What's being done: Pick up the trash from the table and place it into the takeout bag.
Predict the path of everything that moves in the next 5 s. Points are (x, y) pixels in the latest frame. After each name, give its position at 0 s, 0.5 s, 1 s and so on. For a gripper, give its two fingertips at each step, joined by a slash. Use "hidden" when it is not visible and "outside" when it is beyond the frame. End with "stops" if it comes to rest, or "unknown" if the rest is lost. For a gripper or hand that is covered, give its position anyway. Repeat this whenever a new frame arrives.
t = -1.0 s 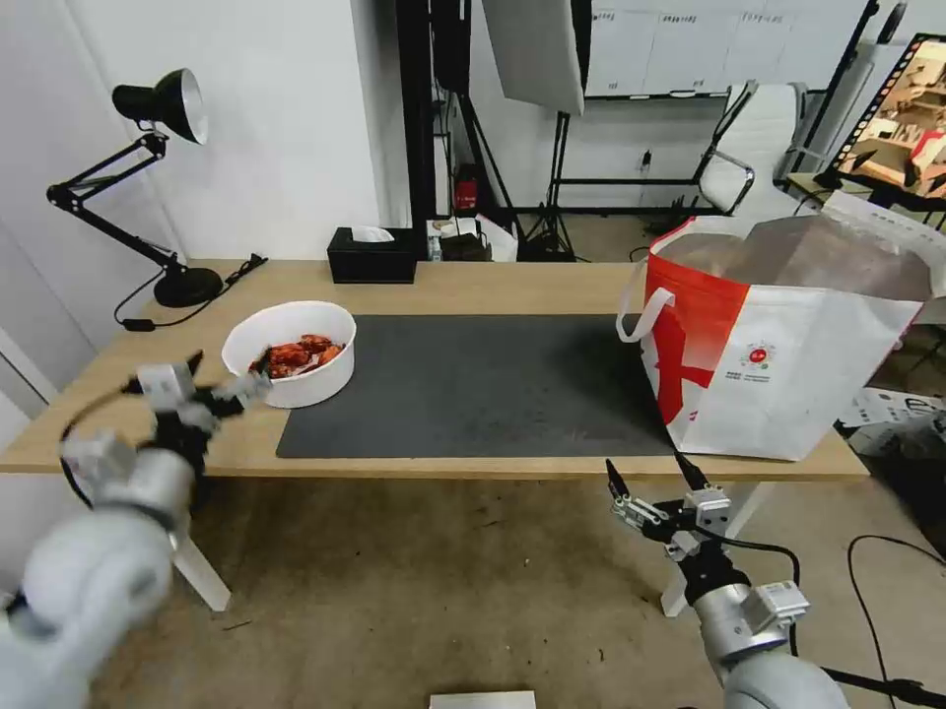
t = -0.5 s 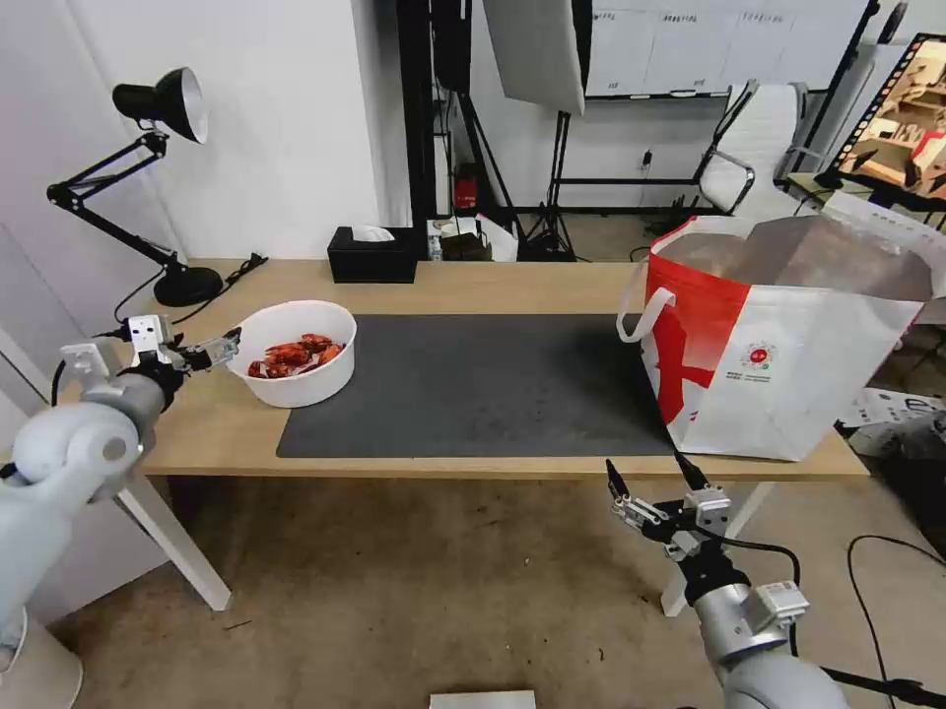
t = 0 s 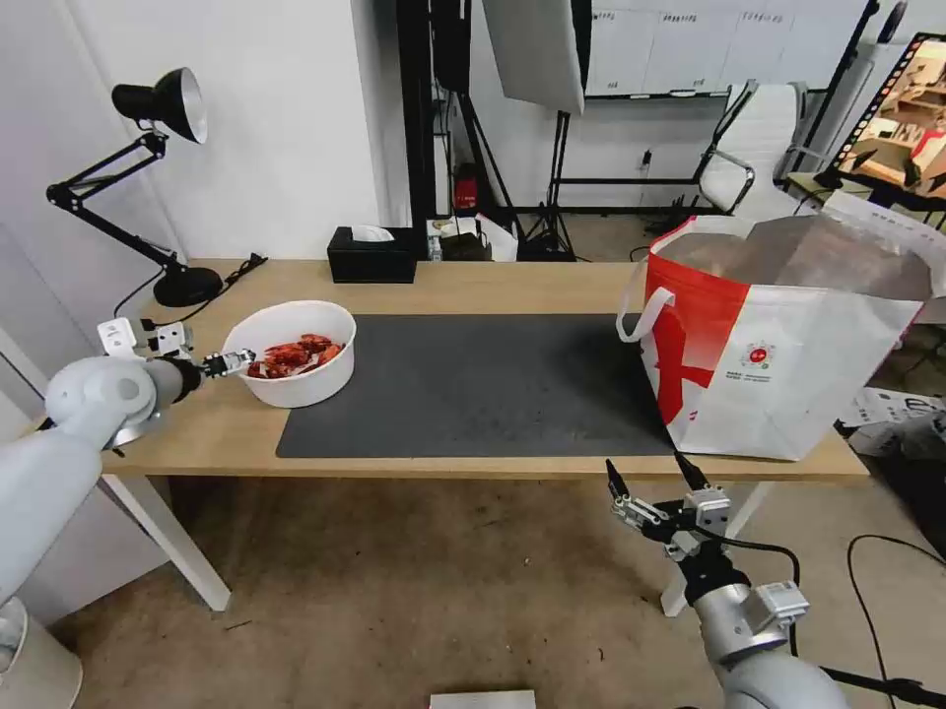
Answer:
white plastic bowl with crayfish scraps: (290, 354) (290, 354) (292, 349) (319, 299) (383, 251) (498, 219) (639, 182) (754, 160) (767, 196) (781, 233) hidden
robot's left gripper: (201, 370)/(254, 352) (223, 364)/(251, 352) (236, 350)/(237, 350) (257, 274)/(258, 274) (307, 235)/(307, 235) (450, 157)/(450, 156) (630, 85)/(630, 85) (671, 121)/(671, 121) (682, 149)/(683, 149) (716, 187)/(716, 187) (727, 211)/(728, 211)

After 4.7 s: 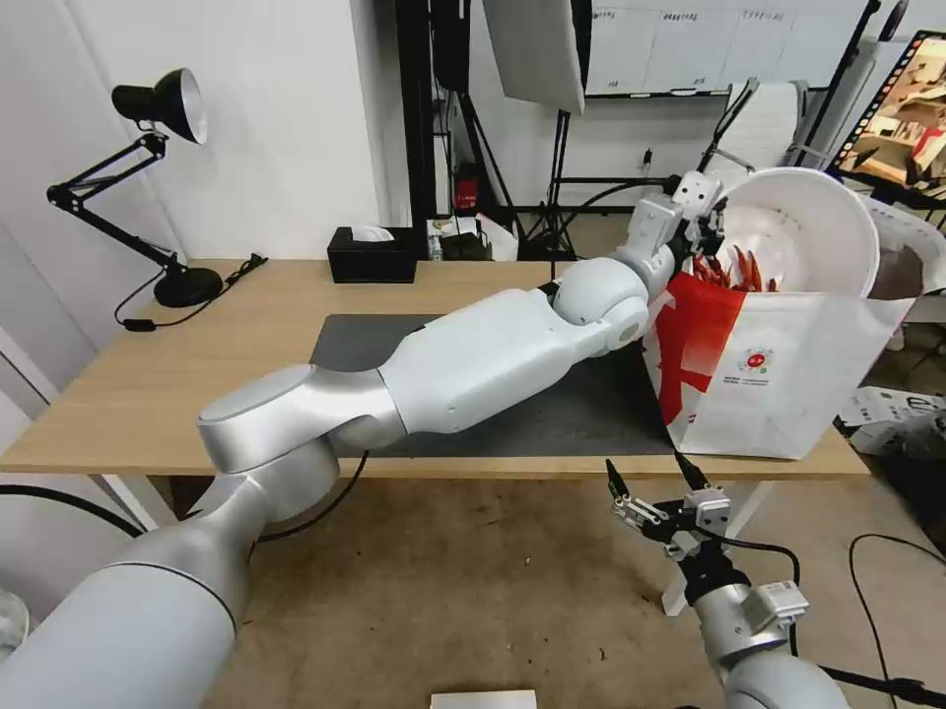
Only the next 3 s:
robot's left gripper: (724, 199)/(725, 199) (724, 212)/(739, 218) (694, 189)/(751, 207) (528, 242)/(598, 260) (362, 267)/(437, 283) (311, 339)/(390, 352) (288, 448)/(363, 445)

